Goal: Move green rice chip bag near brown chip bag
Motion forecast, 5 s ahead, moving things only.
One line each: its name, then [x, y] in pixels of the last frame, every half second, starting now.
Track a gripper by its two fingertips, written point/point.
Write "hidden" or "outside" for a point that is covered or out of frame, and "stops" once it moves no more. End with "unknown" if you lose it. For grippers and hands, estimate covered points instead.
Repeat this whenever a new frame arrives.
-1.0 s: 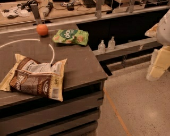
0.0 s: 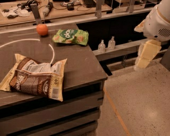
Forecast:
robot gripper: [137, 69]/[135, 29] [122, 59]/[122, 24] [107, 49]/[109, 18] [96, 46]/[98, 17] [90, 45]/[92, 18] [86, 47]/[89, 21] [83, 46]/[89, 23] [80, 46]/[86, 25] [78, 44]/[83, 29] [78, 43]/[81, 32] [77, 41]/[79, 31]

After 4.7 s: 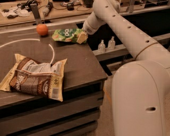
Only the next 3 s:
green rice chip bag: [70, 36] [70, 35] [66, 37] [62, 39] [57, 43] [54, 46] [56, 48]
robot gripper: [78, 42]/[80, 32] [77, 40]/[79, 31] [74, 40]/[76, 31] [71, 42]/[72, 32] [67, 45]/[67, 34] [64, 49]/[65, 33] [66, 55]/[66, 25]

